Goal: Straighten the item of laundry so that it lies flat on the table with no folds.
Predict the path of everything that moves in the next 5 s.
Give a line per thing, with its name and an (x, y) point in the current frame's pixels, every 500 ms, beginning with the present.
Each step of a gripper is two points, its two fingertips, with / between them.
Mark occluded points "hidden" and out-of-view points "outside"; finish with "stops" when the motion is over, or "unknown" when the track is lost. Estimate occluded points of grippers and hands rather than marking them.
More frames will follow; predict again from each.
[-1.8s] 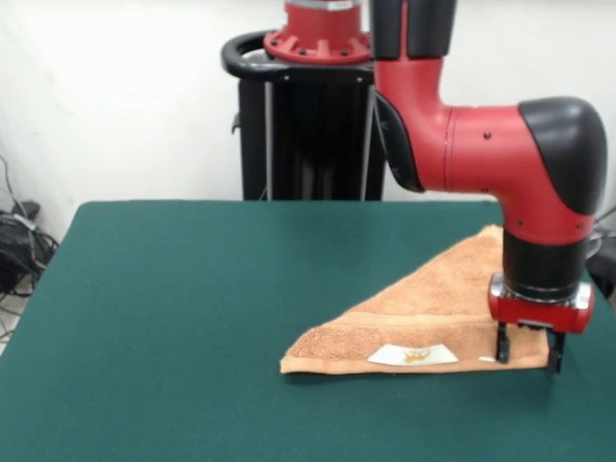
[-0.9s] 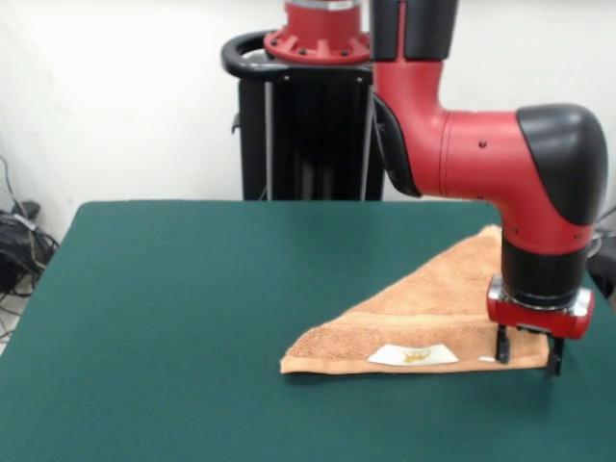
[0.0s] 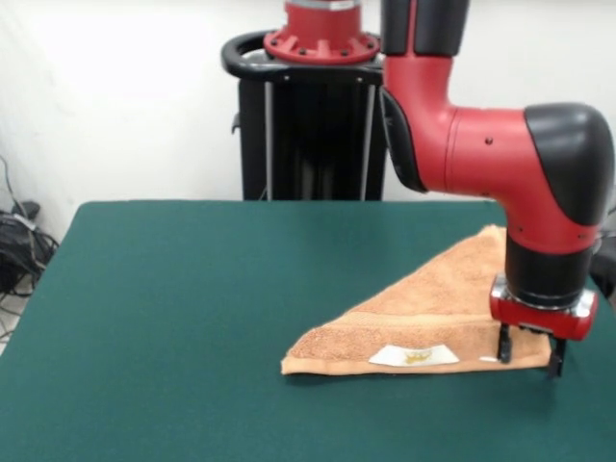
orange towel: (448, 318) (451, 318) (455, 317) (456, 317) stops
gripper: (556, 373)/(518, 364) (558, 373)/(520, 363) (577, 360)/(539, 350) (582, 356)/(544, 346) (584, 360)/(546, 350) (583, 362)/(546, 351) (555, 355)/(548, 353) (553, 354)/(553, 354) (559, 356)/(556, 355) (589, 363)/(551, 354) (580, 363)/(551, 354)

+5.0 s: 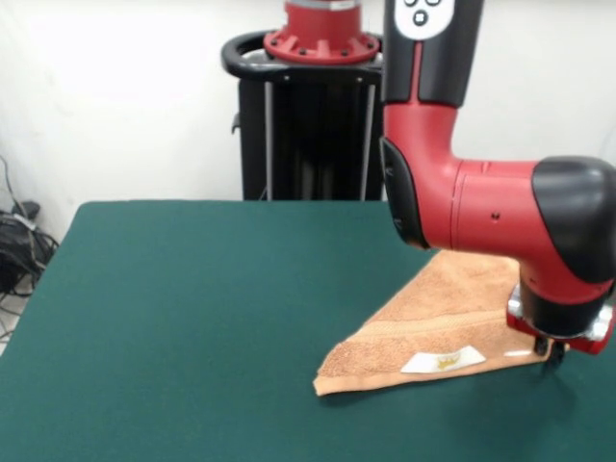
gripper: (560, 358)/(552, 356) (557, 358)/(557, 358) (557, 357)/(557, 357) (557, 357)/(557, 357) (557, 356)/(557, 356) (557, 355)/(557, 355) (556, 355)/(556, 355) (557, 352)/(557, 352) (561, 344)/(561, 344) (553, 331)/(553, 331) (541, 315)/(541, 315)

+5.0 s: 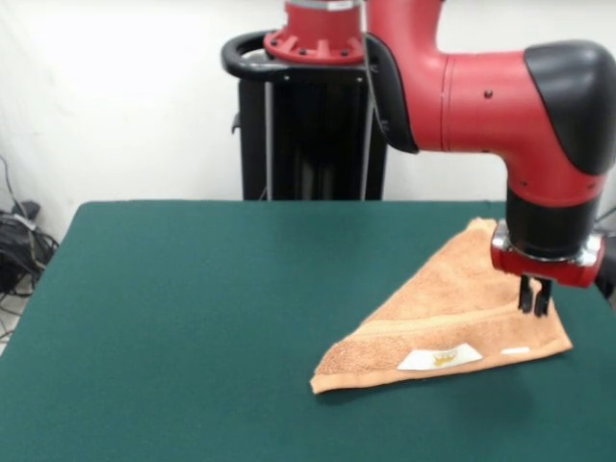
orange towel: (458, 317) (458, 317) (458, 317) (460, 317) (467, 321) (475, 324) stops
gripper: (541, 314)/(541, 314) (549, 305)/(514, 298) (549, 303)/(511, 294) (558, 318)/(521, 309) (584, 329)/(547, 321) outside/(579, 318) outside/(588, 327) outside/(596, 336) outside/(595, 334) outside/(582, 317) (589, 314)/(550, 303)

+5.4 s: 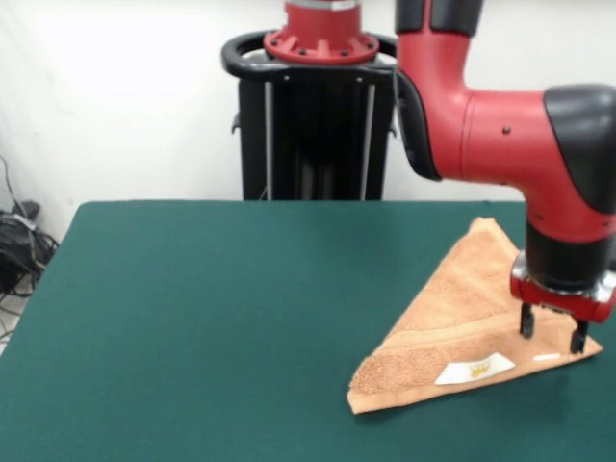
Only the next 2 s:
gripper: (580, 343)/(541, 332) (586, 364)/(548, 353) (586, 365)/(548, 353) (587, 365)/(548, 354) (567, 361)/(567, 361)

